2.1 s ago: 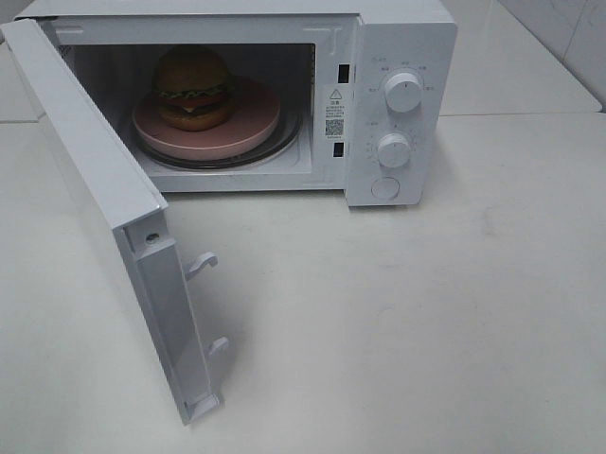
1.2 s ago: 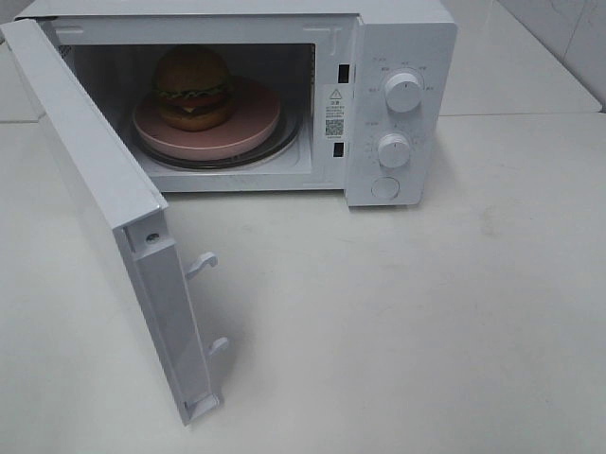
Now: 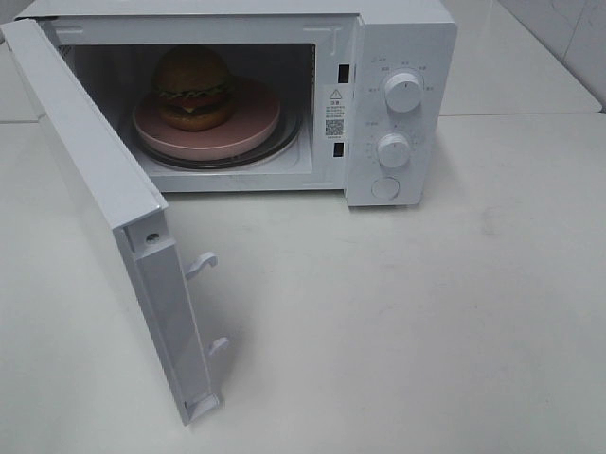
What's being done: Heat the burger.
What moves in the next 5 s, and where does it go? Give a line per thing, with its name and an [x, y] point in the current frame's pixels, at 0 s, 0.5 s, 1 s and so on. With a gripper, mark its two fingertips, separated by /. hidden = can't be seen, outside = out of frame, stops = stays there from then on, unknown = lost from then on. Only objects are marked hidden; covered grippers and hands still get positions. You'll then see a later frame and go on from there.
white microwave door: [108, 202] [108, 202] [108, 202] [108, 202] [108, 202] [108, 202] [108, 202] [108, 202] [125, 192] [179, 153] [187, 135]
left gripper: outside outside outside outside outside outside outside outside [82, 178]/[13, 179] [152, 150]/[73, 148] [204, 124]/[128, 122]

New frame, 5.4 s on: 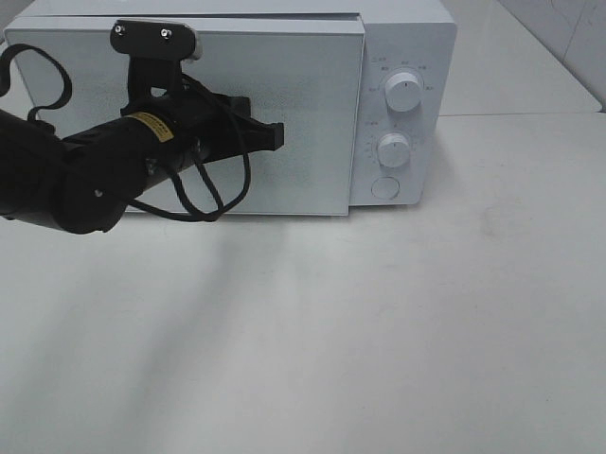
left gripper: [246, 103]/[172, 102] [284, 98]/[210, 96] [262, 87]/[191, 79] [217, 144]/[129, 137] [172, 201]/[67, 195] outside outside outside outside outside outside

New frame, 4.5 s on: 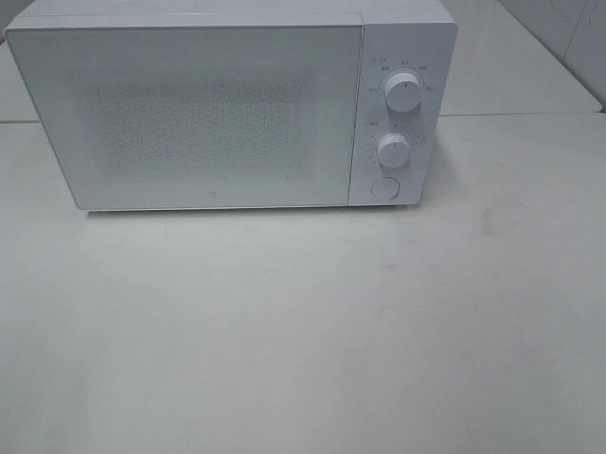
right gripper: outside outside outside outside outside outside [562, 110]/[604, 110] [537, 110]/[604, 111] [483, 151]/[567, 152] [424, 150]/[510, 151] [389, 149]/[474, 150]

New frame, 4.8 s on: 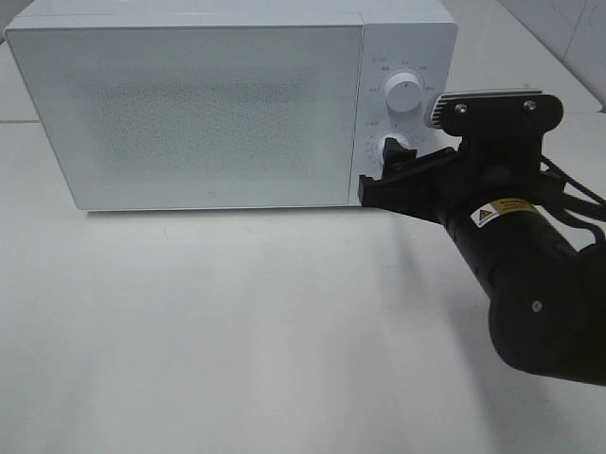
right gripper: [389, 144]/[475, 145] [389, 157]/[473, 159] [379, 154]/[458, 156] [368, 147]/[445, 149] [357, 140]/[431, 141] [356, 137]/[428, 139] [358, 137]/[428, 139] [357, 138]/[427, 140] [358, 140]/[427, 143] [355, 143]/[424, 146] [352, 143]/[420, 146]

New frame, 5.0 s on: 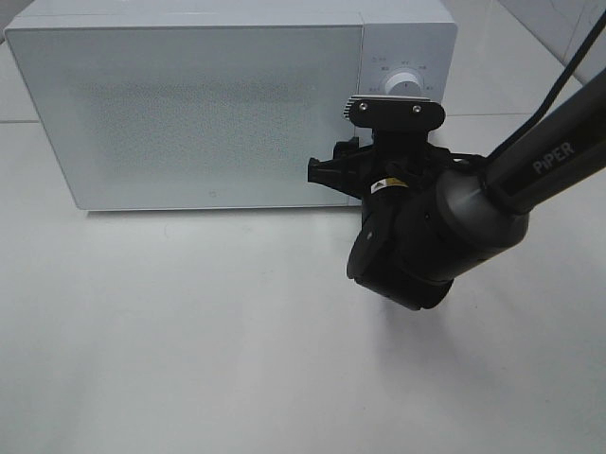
right gripper: [352, 143]/[420, 146] [374, 147]/[410, 150] [375, 146]/[410, 151] [378, 142]/[409, 155] [381, 137]/[407, 160] [386, 134]/[402, 164] [394, 133]/[393, 166] [398, 133]/[389, 166] [401, 133]/[386, 165] [395, 130]/[384, 167] [388, 126]/[383, 170]

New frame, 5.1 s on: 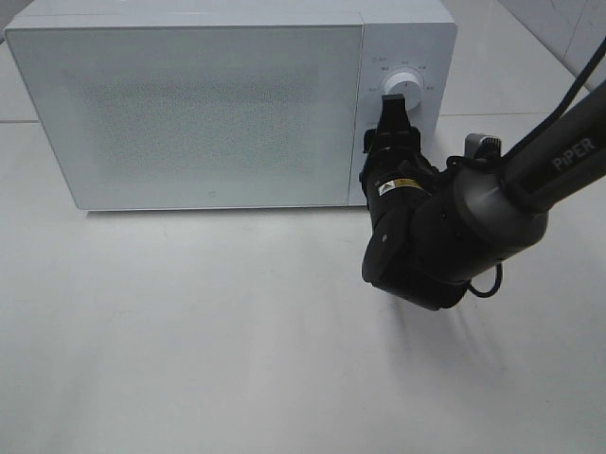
right gripper: [386, 125]/[383, 170] [376, 182]/[384, 213] [366, 240]/[386, 257] [358, 282]/[387, 288] outside outside outside outside outside outside outside

